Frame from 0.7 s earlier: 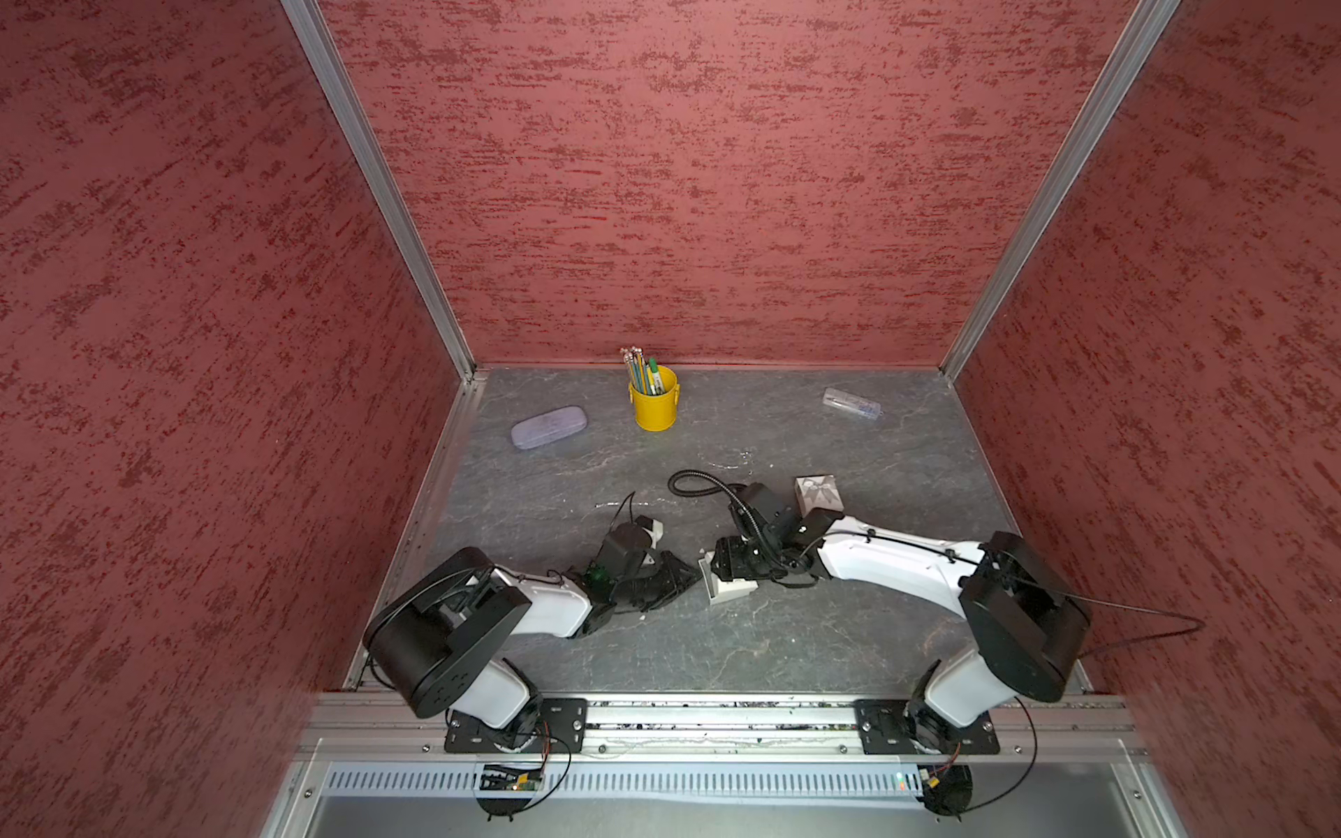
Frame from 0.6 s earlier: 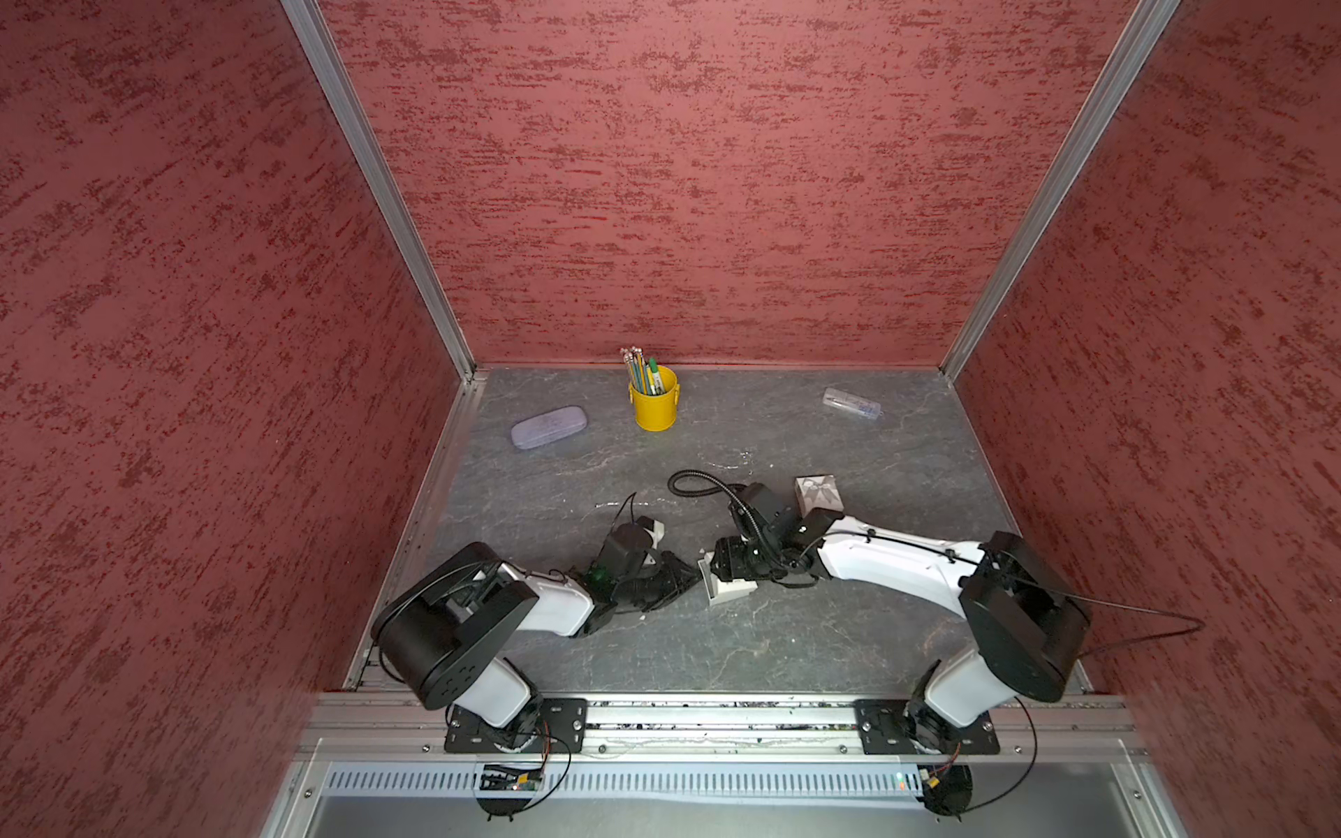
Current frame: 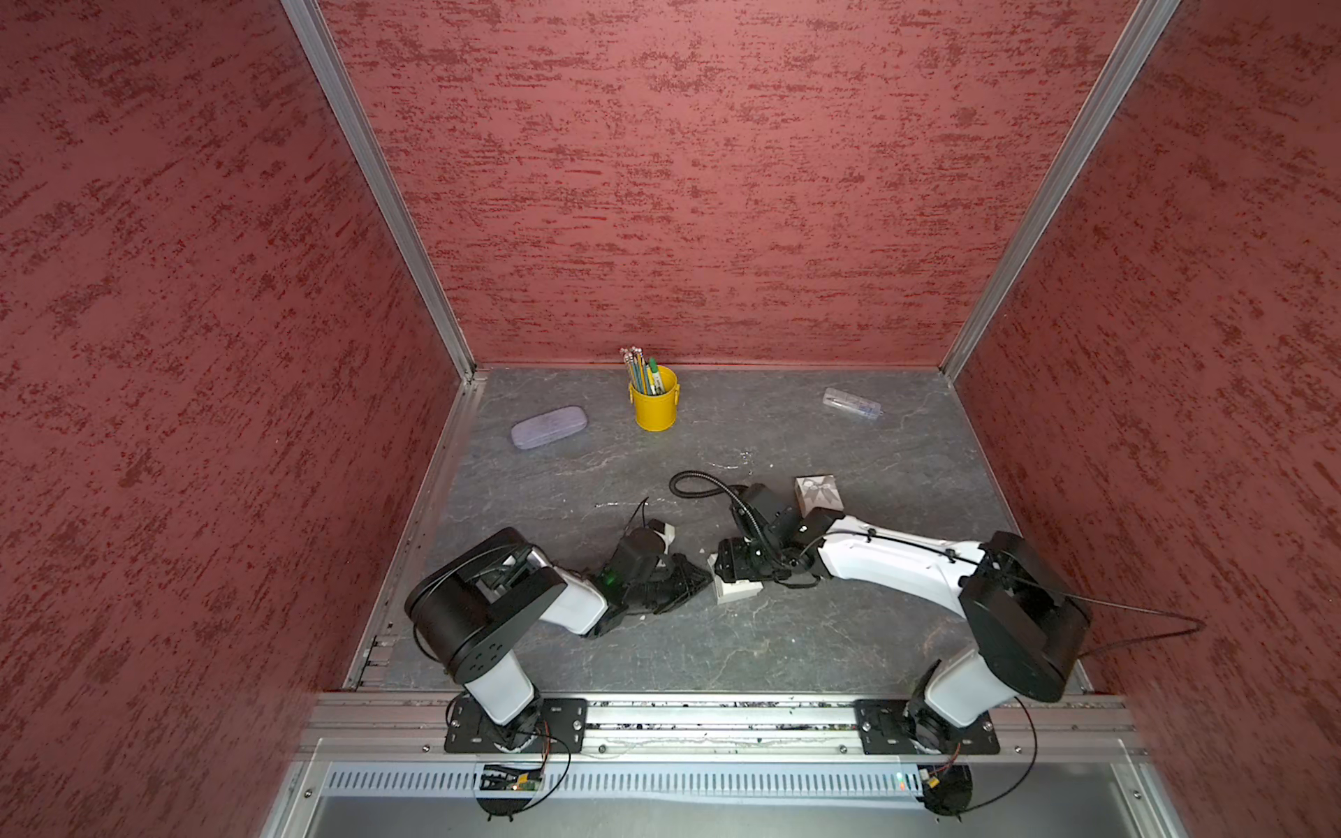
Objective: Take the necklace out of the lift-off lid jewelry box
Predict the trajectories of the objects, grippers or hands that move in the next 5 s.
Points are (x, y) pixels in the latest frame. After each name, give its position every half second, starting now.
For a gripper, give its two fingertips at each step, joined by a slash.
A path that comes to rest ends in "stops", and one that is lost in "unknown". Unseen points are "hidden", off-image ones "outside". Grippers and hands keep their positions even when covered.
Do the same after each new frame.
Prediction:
robot's right gripper: (714, 571)/(747, 569) (716, 570)/(748, 568) (718, 570)/(752, 568) (710, 570)/(753, 566) (709, 571)/(753, 567) (705, 559)/(752, 555) (718, 549)/(764, 549) (730, 552)/(761, 550) (729, 572)/(759, 566) (739, 552)/(767, 550) (747, 554)/(762, 554)

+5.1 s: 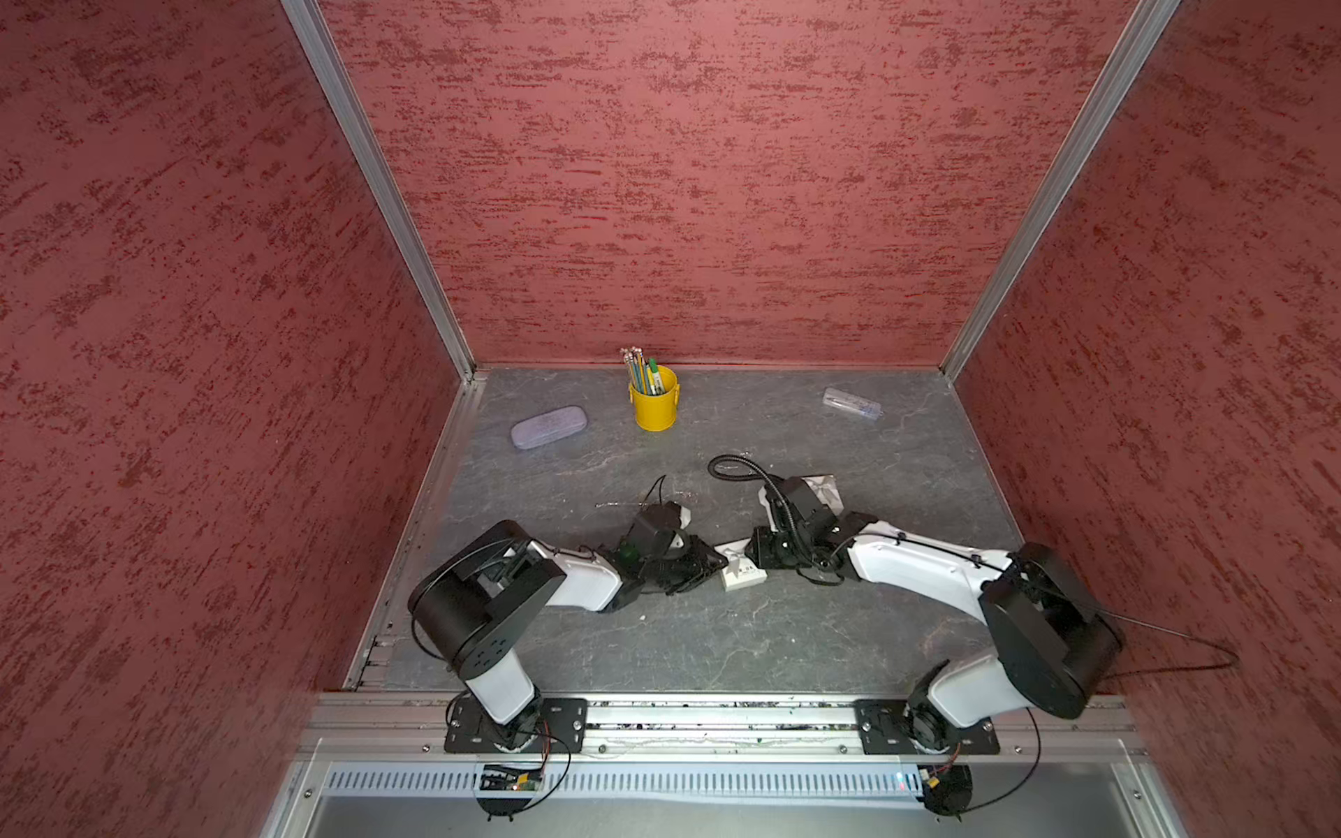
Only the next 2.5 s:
small white jewelry box with bow: (740, 564) (729, 541) stops
robot's left gripper: (718, 568)/(726, 562) (709, 536)/(717, 530) (660, 460)/(684, 452) (572, 455)/(622, 453) (534, 479)/(587, 478) (529, 475)/(579, 475)
robot's right gripper: (747, 551)/(760, 552) (744, 530)/(755, 531) (785, 458)/(820, 462) (866, 476)/(923, 484) (881, 471)/(936, 484) (893, 459)/(947, 473)

